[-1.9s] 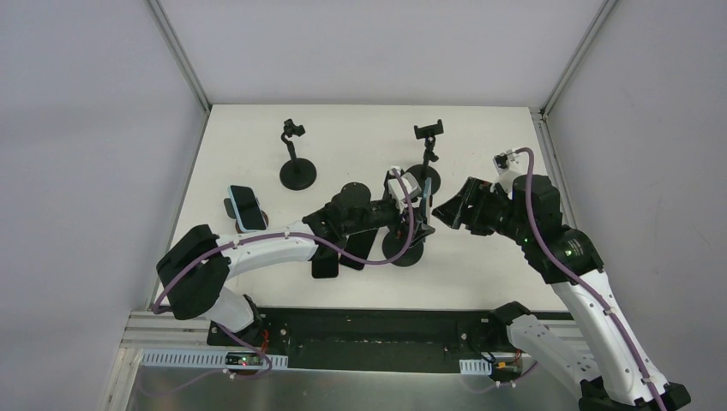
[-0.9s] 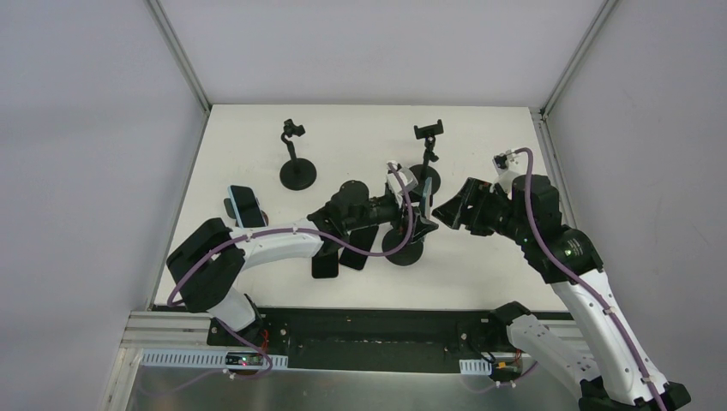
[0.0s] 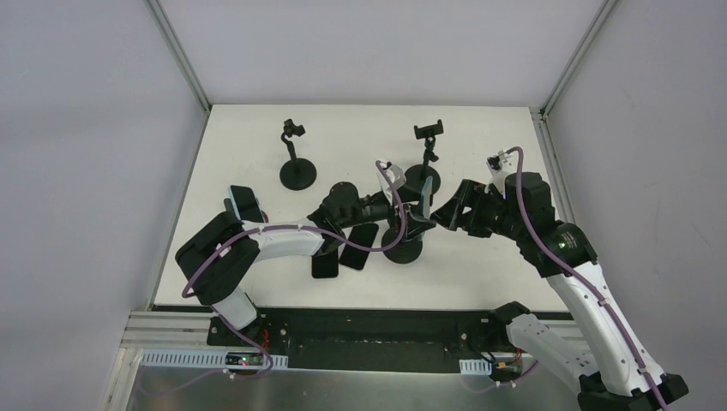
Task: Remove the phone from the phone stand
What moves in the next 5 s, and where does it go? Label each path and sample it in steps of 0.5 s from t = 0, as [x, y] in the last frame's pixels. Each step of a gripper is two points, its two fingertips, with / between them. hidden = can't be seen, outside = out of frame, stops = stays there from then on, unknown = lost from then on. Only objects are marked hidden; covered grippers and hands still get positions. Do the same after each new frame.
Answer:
light blue phone with black screen: [427, 199] [427, 199] [428, 199] [430, 199] [429, 201] [422, 206] [420, 212] [421, 215] stops
robot's left gripper: [423, 193]/[435, 219] [424, 196]/[434, 222] [425, 200]/[433, 222] [428, 203]/[434, 223] [430, 204]/[434, 223] [421, 209]/[426, 229] [419, 213]/[423, 233] [421, 216]/[425, 237] stops
robot's right gripper: [433, 215]/[454, 219] [432, 216]/[453, 220] [432, 216]/[453, 220] [432, 216]/[453, 220] [432, 216]/[453, 220] [426, 218]/[449, 219] [418, 220]/[438, 207] [411, 218]/[430, 204] [409, 214]/[428, 200] [406, 216]/[423, 200] [404, 219]/[420, 203]

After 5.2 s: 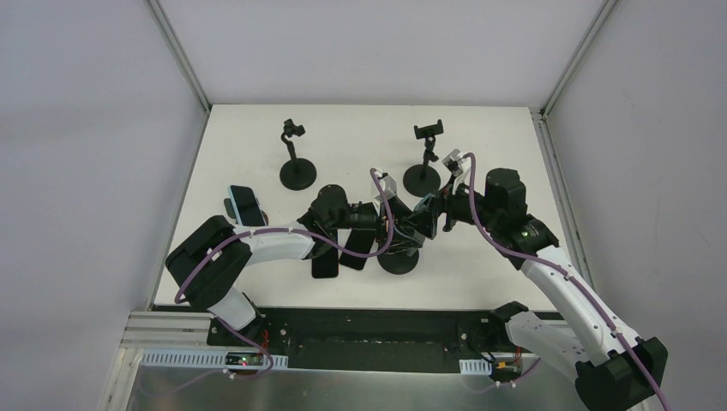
robot's right gripper: [404, 220]/[419, 203] [405, 220]/[418, 205] [406, 223]/[419, 207] [405, 222]/[419, 207] [405, 222]/[419, 207] [406, 217]/[421, 204] [404, 218]/[420, 205] [405, 215]/[422, 202] [410, 211]/[425, 197] [411, 213]/[427, 200] [412, 206]/[432, 198]

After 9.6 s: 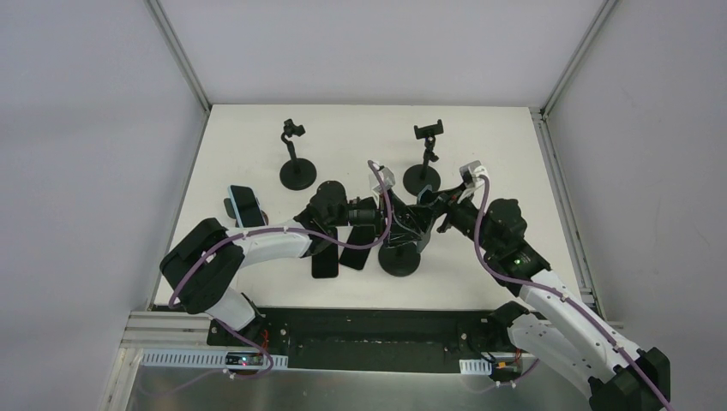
light blue phone with black screen: [425, 219] [425, 229] [426, 240] [425, 243] [415, 238] [411, 236] stops
black phone stand with round base: [403, 244] [401, 255] [399, 266] [394, 269] [390, 264] [387, 263] [386, 262] [388, 259] stops
robot's left gripper: [419, 218]/[423, 237] [418, 227]/[419, 246] [417, 237]/[416, 254] [414, 221]/[415, 247] [413, 216]/[417, 242] [416, 220]/[419, 244] [418, 228]/[420, 248] stops
robot's right gripper: [407, 205]/[425, 195] [408, 221]/[424, 207] [411, 233]/[425, 220] [411, 229]/[429, 223] [404, 220]/[425, 219] [398, 221]/[422, 221] [396, 221]/[420, 221] [401, 218]/[422, 213] [401, 211]/[418, 204] [395, 215]/[416, 211] [398, 224]/[423, 226]

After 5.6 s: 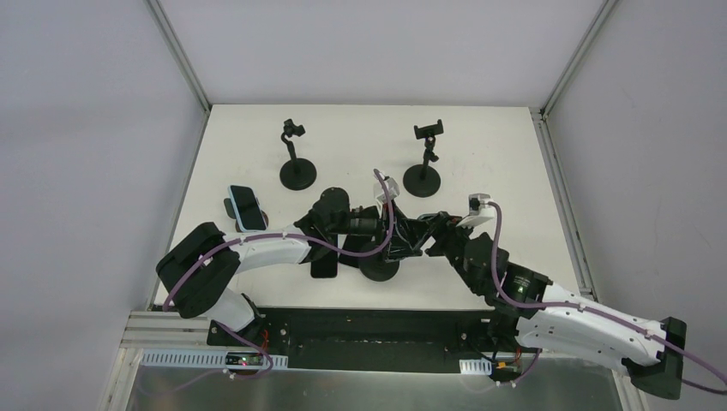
light blue phone with black screen: [411, 236] [408, 235] [408, 244] [410, 254] [413, 265] [415, 273] [419, 285] [424, 254] [410, 243] [397, 245] [395, 246]
black phone stand with round base: [385, 253] [383, 252] [377, 259] [377, 263] [379, 268] [384, 270] [391, 259] [379, 246] [355, 234] [328, 231] [314, 230]
robot's left gripper: [419, 231]/[423, 251] [414, 229]/[418, 248] [410, 243]/[409, 263] [408, 250]/[405, 269] [410, 257]/[405, 276] [411, 256]/[406, 276] [407, 233]/[408, 252] [384, 222]/[391, 242] [357, 208]/[369, 228] [325, 208]/[341, 228] [314, 207]/[331, 226]
robot's right gripper: [404, 220]/[425, 221] [398, 216]/[417, 216] [397, 227]/[414, 222] [396, 238]/[413, 229] [399, 252]/[413, 239] [399, 266]/[411, 248] [406, 280]/[410, 258] [430, 226]/[453, 227] [403, 222]/[428, 228] [389, 224]/[413, 232] [389, 229]/[411, 236]

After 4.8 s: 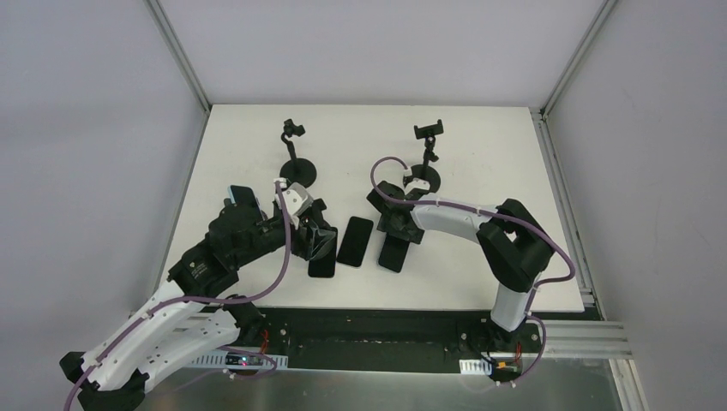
black phone stand with round base: [314, 230] [314, 228] [323, 209] [343, 168] [350, 158] [357, 149] stops
robot's left gripper: [317, 208]/[334, 228] [316, 207]/[333, 225] [336, 184]/[352, 203] [357, 130]/[373, 143] [361, 106]/[377, 114] [352, 112]/[376, 120] [311, 112]/[343, 119] [260, 196]/[294, 198] [224, 230]/[261, 228] [209, 226]/[248, 225] [211, 228]/[251, 229]
robot's right gripper: [390, 229]/[412, 236] [382, 228]/[410, 237] [395, 220]/[425, 230] [417, 242]/[445, 255] [426, 253]/[452, 269] [430, 255]/[458, 272] [428, 241]/[458, 257] [389, 226]/[419, 238] [296, 210]/[326, 217] [248, 211]/[274, 218] [239, 217]/[265, 222]

